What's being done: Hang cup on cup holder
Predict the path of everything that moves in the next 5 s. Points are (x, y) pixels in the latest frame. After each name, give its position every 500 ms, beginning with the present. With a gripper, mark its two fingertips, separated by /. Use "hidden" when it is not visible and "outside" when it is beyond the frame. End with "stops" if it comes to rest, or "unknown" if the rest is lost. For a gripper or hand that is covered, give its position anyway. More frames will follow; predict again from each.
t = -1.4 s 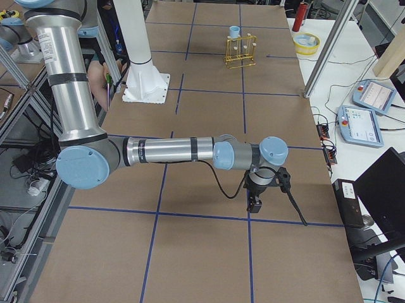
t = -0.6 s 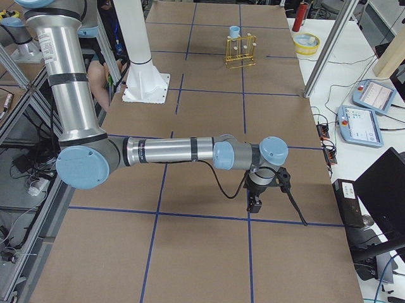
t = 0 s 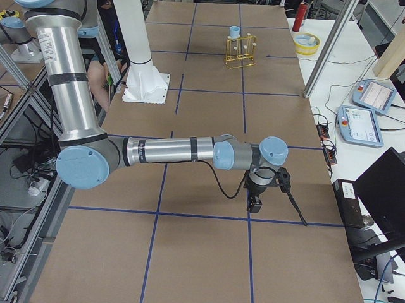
robot's left gripper: outside outside outside outside outside outside outside/(238, 1) (238, 4)/(239, 9) (235, 12)/(237, 17) (233, 17)/(235, 22) (234, 19)/(236, 24)

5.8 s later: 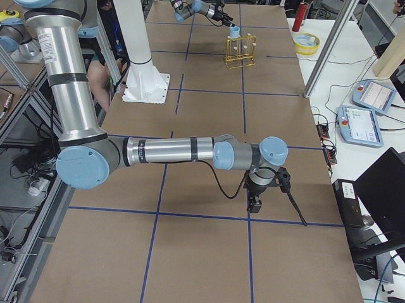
robot's left gripper: (231, 22)/(233, 28) (229, 24)/(231, 30) (229, 26)/(231, 32) (230, 29)/(232, 36) (230, 31)/(232, 37) (232, 31)/(234, 37) (235, 32)/(237, 38) (236, 34)/(237, 40) (236, 35)/(237, 41) (236, 36)/(237, 40) (234, 33)/(235, 37)

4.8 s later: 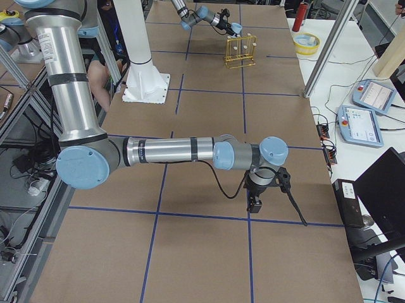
light blue cup: (236, 28) (234, 22) (233, 18) (234, 14) (236, 9) (232, 11) (230, 13) (229, 19) (229, 25) (229, 30) (229, 34)
robot's left gripper: (235, 34)/(236, 38) (234, 27)/(233, 33) (235, 21)/(232, 29) (238, 15)/(233, 24) (241, 4)/(238, 12) (238, 3)/(236, 9) (234, 10)/(232, 14) (233, 20)/(231, 22) (233, 24)/(231, 26) (232, 27)/(231, 29) (233, 32)/(231, 33)

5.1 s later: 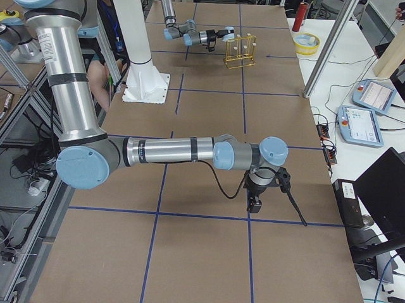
light blue cup: (228, 35) (228, 37) (228, 40) (229, 41) stops
robot's left gripper: (233, 33)/(231, 35) (232, 37)/(230, 38) (232, 38)/(230, 39) (231, 38)/(229, 39) (230, 33)/(228, 36) (228, 22)/(227, 26) (227, 11)/(226, 21) (228, 10)/(226, 24) (228, 13)/(224, 26) (231, 16)/(227, 27) (232, 19)/(226, 27)

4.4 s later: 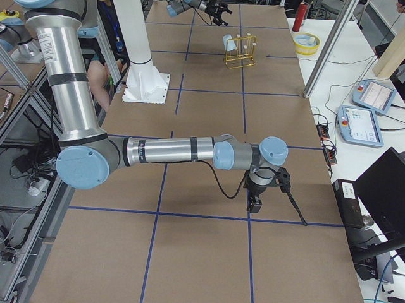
robot's left gripper: (230, 16)/(226, 27) (233, 19)/(227, 27) (231, 20)/(226, 27) (234, 13)/(230, 20) (234, 0)/(230, 8) outside outside outside stops

